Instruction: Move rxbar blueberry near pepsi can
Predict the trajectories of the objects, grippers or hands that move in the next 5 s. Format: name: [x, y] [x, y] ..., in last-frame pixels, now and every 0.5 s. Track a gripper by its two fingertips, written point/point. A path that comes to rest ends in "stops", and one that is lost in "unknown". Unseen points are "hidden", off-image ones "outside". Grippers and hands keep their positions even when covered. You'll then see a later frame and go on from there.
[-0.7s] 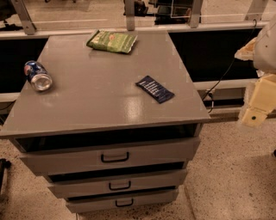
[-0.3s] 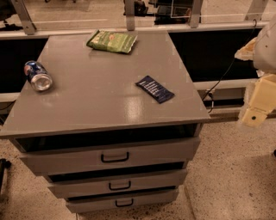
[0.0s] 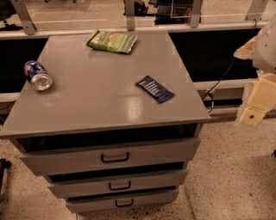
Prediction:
dark blue rxbar blueberry bar: [155, 89] [155, 89] [155, 89] [155, 89] [155, 89] [155, 89] [155, 89] [154, 89] [154, 89] [154, 86] [154, 82]
robot gripper with yellow fingers: [243, 128]/[235, 55] [211, 120]/[214, 59] [192, 112]/[201, 60] [179, 108]/[193, 62] [161, 107]/[181, 65] [149, 103]/[171, 67] [139, 101]/[162, 73] [145, 96]/[157, 82] [147, 93]/[155, 84] [147, 91]/[154, 83] [146, 86]/[154, 78]

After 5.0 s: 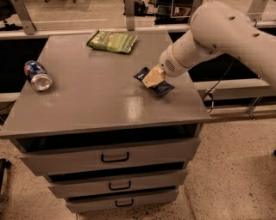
dark blue rxbar blueberry bar: [154, 82] [149, 75] [145, 68] [135, 64] [113, 67] [103, 71] [91, 76] [80, 82] [75, 86] [72, 89] [70, 91]
robot gripper with yellow fingers: [146, 86]/[154, 78] [142, 80]/[149, 71] [138, 73]/[145, 65] [127, 69]/[135, 60] [106, 72]/[113, 64] [96, 77]/[102, 68] [84, 82]/[90, 73] [73, 88]/[79, 78] [67, 92]/[73, 82] [63, 95]/[70, 81] [59, 98]/[70, 74]

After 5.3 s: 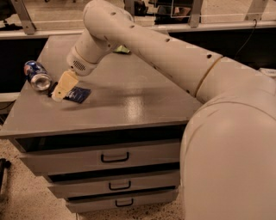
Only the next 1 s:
robot gripper with yellow fingers: [56, 100]/[71, 69] [68, 92]/[85, 56] [100, 76]/[120, 41]

